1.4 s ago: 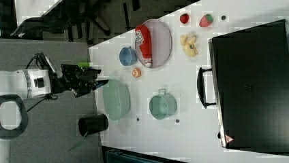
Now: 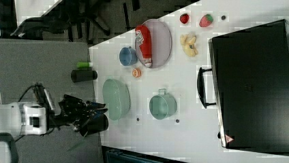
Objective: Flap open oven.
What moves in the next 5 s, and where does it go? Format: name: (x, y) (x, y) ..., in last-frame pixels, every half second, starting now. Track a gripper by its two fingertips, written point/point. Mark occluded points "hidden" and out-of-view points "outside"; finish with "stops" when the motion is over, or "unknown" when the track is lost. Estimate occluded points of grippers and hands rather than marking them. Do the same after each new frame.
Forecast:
blue oven door with black handle: (214, 86) (214, 86) (214, 86) (214, 86) (214, 86) (214, 86) (213, 86) (210, 86) (208, 86) (206, 86) (205, 86)
robot gripper: (108, 110)/(106, 105) (134, 105)/(131, 101) (160, 100)/(156, 97) (186, 100)/(184, 97) (208, 99)/(209, 96) (212, 93)/(213, 92) (210, 91)/(211, 90) (205, 90)/(206, 88) (201, 90)/(201, 88) (196, 90)/(197, 89) (186, 87)/(187, 86)

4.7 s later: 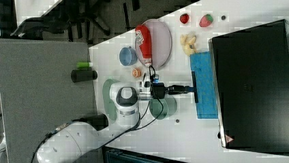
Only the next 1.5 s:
robot gripper: (195, 90)/(195, 89) (180, 85)/(180, 83) (165, 80)/(164, 77) (151, 75)/(149, 72)

